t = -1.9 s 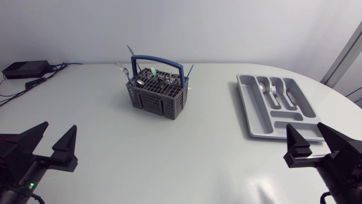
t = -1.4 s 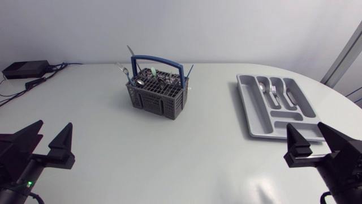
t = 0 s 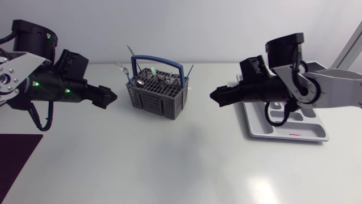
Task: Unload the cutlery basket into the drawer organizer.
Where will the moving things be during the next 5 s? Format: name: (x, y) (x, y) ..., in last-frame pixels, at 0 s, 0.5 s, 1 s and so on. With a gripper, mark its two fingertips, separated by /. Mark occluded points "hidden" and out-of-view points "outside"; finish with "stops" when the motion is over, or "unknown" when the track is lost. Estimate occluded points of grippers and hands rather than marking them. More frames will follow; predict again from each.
gray cutlery basket with blue handle: (158, 92) (158, 92) (158, 92) (171, 110) (182, 124) (182, 124) (182, 124) (182, 124) (182, 124) (181, 124) (178, 124)
silver fork: (127, 76) (127, 76) (127, 76) (137, 95) (145, 111) (144, 111) (144, 111) (144, 111) (146, 112) (148, 109) (144, 109)
blue chopstick: (133, 86) (133, 86) (133, 86) (145, 106) (156, 122) (156, 122) (156, 122) (156, 122) (156, 122) (154, 122) (150, 121)
blue chopstick: (187, 78) (187, 78) hidden hidden (216, 106) (216, 105) (216, 105) (216, 105) (216, 105) (215, 105) (213, 105)
robot's left gripper: (98, 95)/(119, 102) (104, 96)/(121, 105) (105, 92)/(121, 102) (104, 91)/(120, 102) (111, 94)/(126, 110) (102, 99)/(116, 106) (106, 109)/(124, 105) (124, 106)/(139, 101) (134, 105)/(140, 103) (142, 102)/(143, 101) (138, 100)/(139, 100)
robot's right gripper: (209, 96)/(229, 92) (183, 88)/(197, 77) (178, 82)/(182, 79) (194, 97)/(196, 94) (215, 114)/(219, 100) (227, 107)/(237, 84) (225, 123)/(236, 99) (225, 129)/(237, 103) (225, 133)/(237, 107) (227, 137)/(239, 111) (227, 136)/(239, 111)

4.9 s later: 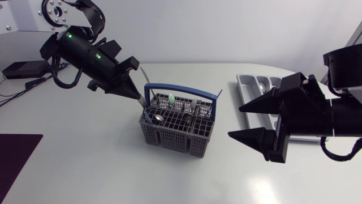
silver fork: (145, 109) (142, 106) (140, 99) (135, 97) (130, 95) (129, 89) (150, 84) (174, 112) (182, 129) (185, 140) (197, 139)
robot's left gripper: (139, 102)/(139, 102) (135, 96)/(136, 96) (133, 88)/(134, 88) (128, 88)/(129, 88) (119, 86)/(120, 86) (116, 83)/(116, 83) (126, 62)/(126, 62) (158, 108)/(158, 109) (165, 134)/(165, 135) (165, 139)/(165, 140) (169, 115)/(170, 126)
robot's right gripper: (227, 136)/(239, 110) (226, 137)/(238, 111) (225, 138)/(237, 111) (223, 143)/(234, 115) (213, 156)/(222, 124) (203, 163)/(213, 128) (181, 145)/(195, 103) (183, 151)/(191, 115) (189, 156)/(192, 136) (189, 153)/(189, 147) (194, 160)/(194, 160)

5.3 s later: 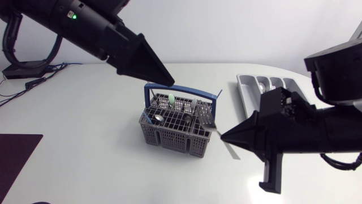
silver fork: (216, 131) (266, 100) (286, 88) (282, 84) (280, 85) (277, 88) (276, 91) (276, 93) (275, 94) hidden hidden
robot's left gripper: (163, 83)/(172, 91) (144, 81)/(158, 87) (126, 85)/(147, 92) (117, 87)/(138, 95) (113, 93)/(134, 101) (112, 93)/(132, 101) (110, 91)/(131, 100) (113, 101)/(129, 120) (131, 105)/(141, 131) (136, 104)/(146, 128) (140, 110)/(146, 126)
robot's right gripper: (221, 140)/(221, 140) (270, 108)/(270, 108) (286, 90)/(286, 90) (285, 85)/(285, 85) (283, 87)/(283, 87) (284, 90)/(284, 90) (274, 93)/(289, 89) (262, 72)/(283, 65) (232, 93)/(253, 79) (217, 124)/(235, 104) (215, 131)/(232, 110)

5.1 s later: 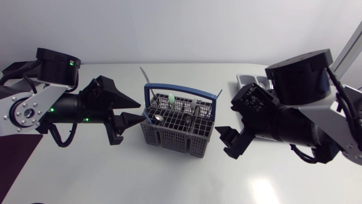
blue chopstick: (150, 121) (150, 121) (152, 122) (154, 125) (154, 125) (154, 125) (154, 125) (155, 124) (154, 124) (150, 123) (145, 115)
robot's left gripper: (141, 110)/(147, 125) (144, 115)/(147, 123) (149, 123)/(149, 124) (149, 125)/(149, 126) (144, 127)/(147, 140) (150, 122)/(154, 138) (152, 122)/(155, 136) (154, 125)/(155, 132) (155, 123)/(155, 125) (145, 122)/(145, 123) (137, 112)/(137, 113)
robot's right gripper: (215, 131)/(232, 110) (214, 129)/(232, 108) (214, 131)/(232, 110) (215, 132)/(232, 111) (214, 133)/(231, 112) (214, 138)/(230, 117) (214, 139)/(230, 118) (214, 139)/(230, 118) (214, 140)/(230, 118) (212, 141)/(227, 119) (207, 139)/(223, 115)

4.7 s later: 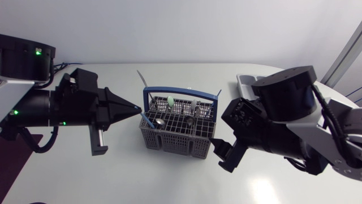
blue chopstick: (148, 121) (143, 111) (147, 106) (175, 122) (188, 125) (189, 123) (197, 123) (243, 110) (263, 99) (256, 109) (252, 115)
robot's left gripper: (142, 116)/(142, 117) (133, 108)/(133, 109) (133, 94)/(134, 95) (164, 109)/(165, 110) (178, 105)/(178, 106) (179, 105)/(179, 106) (173, 86)/(179, 95) (152, 62)/(169, 74) (150, 75)/(169, 95) (151, 76)/(170, 97) (154, 78)/(173, 102)
robot's right gripper: (209, 142)/(225, 119) (205, 138)/(221, 113) (199, 149)/(213, 117) (194, 151)/(205, 122) (188, 147)/(196, 129) (191, 139)/(192, 135) (195, 145)/(195, 145) (247, 122)/(247, 122) (261, 108)/(262, 108) (257, 109)/(257, 109) (250, 107)/(261, 108)

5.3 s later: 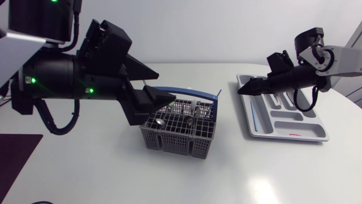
blue chopstick: (213, 106) (213, 106) (213, 106) (213, 104) (224, 97) (248, 75) (258, 85) (263, 104) (262, 113) (259, 116) (259, 116)
robot's left gripper: (159, 81)/(177, 107) (159, 83)/(177, 110) (158, 85)/(177, 111) (159, 85)/(177, 111) (161, 86)/(179, 114) (160, 84)/(178, 112) (157, 88)/(175, 118) (157, 91)/(174, 121) (156, 91)/(174, 121) (145, 89)/(162, 118) (147, 116)/(160, 154)
robot's right gripper: (237, 93)/(248, 93) (217, 95)/(224, 93) (214, 98)/(217, 97) (214, 97)/(215, 97) (228, 85)/(228, 85) (253, 61)/(253, 61) (268, 82)/(268, 82) (273, 94)/(273, 94) (260, 94)/(261, 94) (254, 83)/(265, 83) (234, 97)/(246, 90)

